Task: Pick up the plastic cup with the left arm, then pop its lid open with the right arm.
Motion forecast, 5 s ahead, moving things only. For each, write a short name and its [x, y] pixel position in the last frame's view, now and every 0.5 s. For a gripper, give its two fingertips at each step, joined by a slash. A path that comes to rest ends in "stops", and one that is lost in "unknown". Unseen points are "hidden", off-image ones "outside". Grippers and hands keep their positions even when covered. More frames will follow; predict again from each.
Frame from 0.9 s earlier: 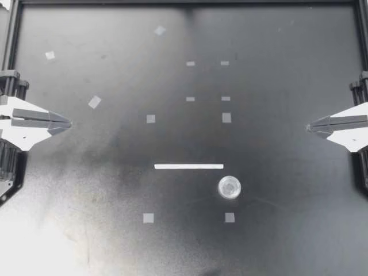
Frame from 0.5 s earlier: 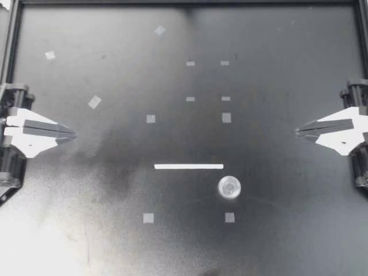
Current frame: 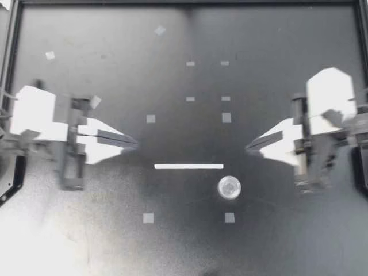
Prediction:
clear plastic cup: [229, 188] [229, 188] [229, 188] [229, 188] [229, 188] [231, 188] [229, 187] [225, 185] [221, 180] [214, 161] [210, 151]
clear plastic lid: [229, 187] [229, 187] [229, 187] [229, 187] [229, 187] [233, 188] [233, 187] [230, 185] [226, 179] [216, 160] [211, 149]
robot's left gripper: [130, 142]/[130, 142] [179, 169]/[179, 171] [199, 167]/[198, 197] [211, 171]/[211, 202] [221, 172]/[221, 203] [227, 171]/[227, 202] [231, 169]/[231, 201] [231, 176]/[231, 195] [223, 170]/[222, 185] [203, 139]/[204, 156] [209, 141]/[210, 158]
robot's right gripper: [253, 145]/[253, 145] [243, 167]/[243, 167] [244, 182]/[244, 182] [241, 185]/[241, 185] [239, 185]/[239, 185] [242, 185]/[242, 185] [240, 186]/[240, 186] [240, 186]/[240, 186] [265, 168]/[265, 167] [247, 166]/[241, 151] [236, 155]/[227, 142]

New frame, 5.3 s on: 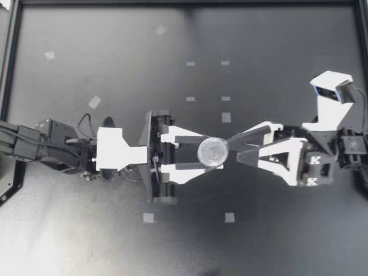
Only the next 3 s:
clear plastic lid: [213, 152] [189, 145] [165, 139] stops
robot's right gripper: [251, 158]/[232, 141] [264, 160]/[249, 125] [265, 168]/[260, 123] [265, 168]/[260, 124] stops

